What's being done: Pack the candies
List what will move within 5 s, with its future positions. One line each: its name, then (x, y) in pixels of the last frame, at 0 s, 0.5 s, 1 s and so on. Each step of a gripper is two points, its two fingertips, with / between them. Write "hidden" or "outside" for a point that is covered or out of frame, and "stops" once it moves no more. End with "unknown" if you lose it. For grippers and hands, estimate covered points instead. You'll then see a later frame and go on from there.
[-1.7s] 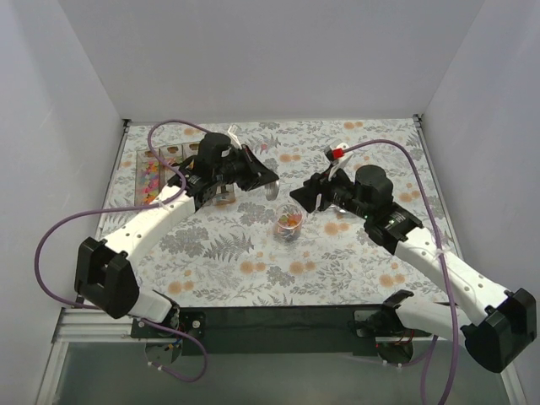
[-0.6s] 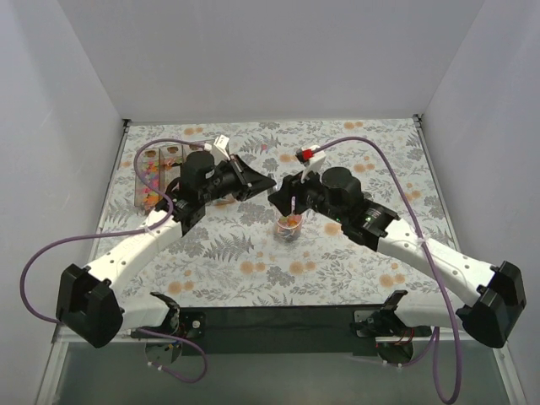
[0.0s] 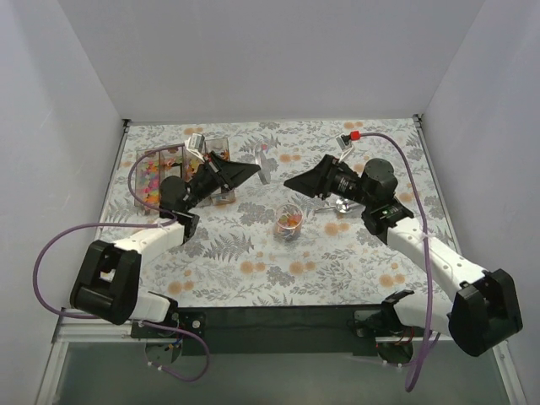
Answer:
round silver lid: (262, 165) (257, 149) (253, 138) (255, 145) (258, 146) (261, 148) (271, 162) (289, 206) (291, 215) (288, 211) (288, 210)
robot's left gripper: (259, 165)/(259, 165) (252, 143)/(252, 143) (250, 139)/(249, 139) (252, 146)/(252, 146) (253, 148)/(253, 148) (252, 156)/(251, 155) (246, 175)/(245, 174) (255, 182)/(258, 178) (265, 218)/(275, 210) stops
robot's right gripper: (285, 180)/(292, 180) (277, 151)/(274, 155) (268, 148)/(263, 155) (262, 145)/(258, 153) (261, 144)/(258, 152) (263, 148)/(262, 150) (271, 158)/(270, 159) (294, 211)/(294, 212) (291, 210)/(291, 211) (289, 210)/(289, 211) (287, 208)/(287, 209)

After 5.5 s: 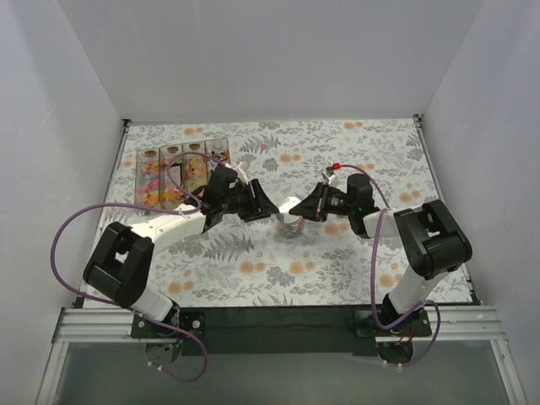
round silver lid: (290, 210) (292, 210) (294, 209) (294, 209) (296, 209) (298, 212) stops
clear jar of candies: (290, 220) (292, 220) (293, 219) (293, 219) (295, 220) (297, 221) (298, 222) stops
robot's left gripper: (271, 214)/(279, 210) (277, 212)/(285, 209) (277, 215)/(285, 212) (281, 214)/(287, 211) (281, 214)/(287, 212) (281, 215)/(287, 212) (282, 215)/(287, 213) (284, 217)/(289, 215) (286, 217)/(291, 215) stops
robot's right gripper: (290, 210)/(290, 211) (292, 210)/(293, 210) (294, 209)/(295, 210) (295, 207)/(297, 209) (296, 203)/(301, 206) (299, 203)/(305, 205) (299, 203)/(305, 205) (299, 202)/(306, 204) (300, 201)/(308, 202) (302, 201)/(311, 203) (302, 198)/(311, 198)

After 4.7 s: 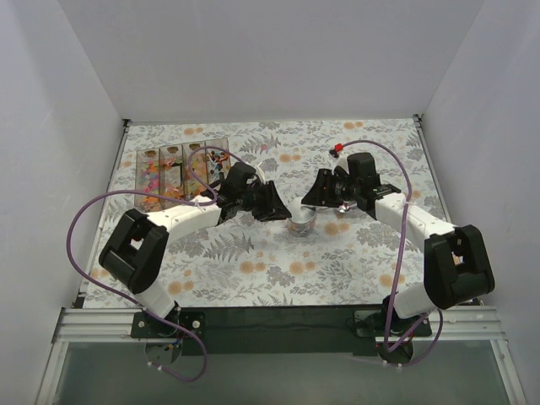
robot's left gripper: (286, 217)/(291, 215) (289, 215)/(294, 213) (291, 214)/(296, 212) (292, 214)/(297, 212) (291, 213)/(297, 210) (286, 213)/(293, 211) (287, 213)/(294, 210) (288, 215)/(295, 213) (287, 214)/(295, 211) (264, 198)/(286, 200) (243, 207)/(266, 223)
robot's right gripper: (302, 200)/(311, 201) (303, 198)/(313, 198) (306, 196)/(316, 197) (309, 203)/(318, 203) (312, 203)/(319, 203) (313, 205)/(318, 205) (313, 206)/(318, 207) (314, 207)/(317, 208) (315, 205)/(322, 206) (299, 197)/(318, 186) (291, 216)/(308, 198)

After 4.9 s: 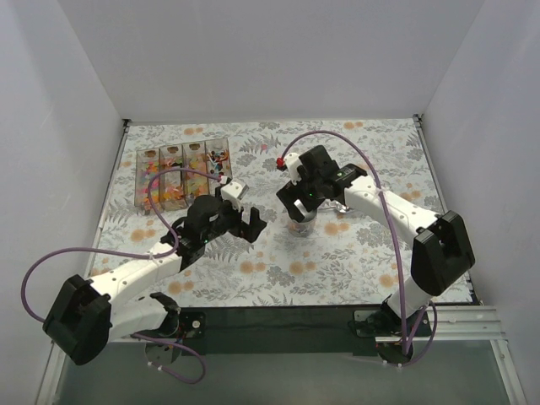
robot's left gripper: (243, 208)/(267, 223) (249, 212)/(270, 230) (260, 224)/(277, 244) (279, 230)/(295, 251) (278, 222)/(298, 240) (284, 220)/(302, 239) (286, 221)/(304, 241) (287, 222)/(304, 243) (288, 224)/(304, 245) (293, 218)/(309, 240) (295, 217)/(310, 237)
robot's right gripper: (291, 216)/(309, 198) (292, 220)/(308, 200) (293, 221)/(308, 202) (291, 220)/(310, 204) (288, 220)/(310, 209) (286, 222)/(310, 210) (287, 221)/(311, 210) (287, 215)/(311, 205) (303, 209)/(316, 204) (313, 215)/(315, 214) (313, 214)/(313, 214)

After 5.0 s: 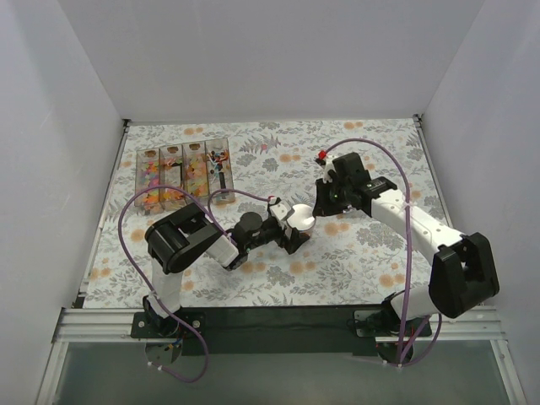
robot's right gripper: (313, 214)/(313, 214) (312, 224)/(312, 224) (314, 216)/(314, 216) (316, 224)/(316, 224) (324, 209)/(326, 209) (316, 214)/(317, 214) (317, 218)/(317, 218) (316, 220)/(316, 220) (314, 206)/(320, 204) (312, 210)/(314, 210) (313, 244)/(313, 244)

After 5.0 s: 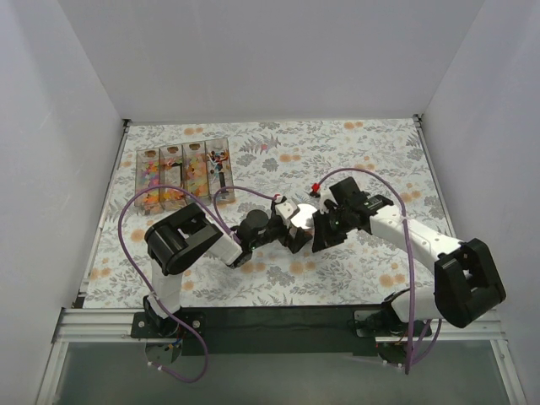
robot's right gripper: (313, 248)/(314, 248) (313, 201)/(326, 197) (298, 213)/(315, 205) (297, 220)/(313, 211) (301, 204)/(312, 198) (303, 210)/(308, 206) (305, 213)/(313, 207) (304, 214)/(314, 208) (305, 215)/(311, 212) (307, 235)/(310, 234) (308, 205)/(318, 200)

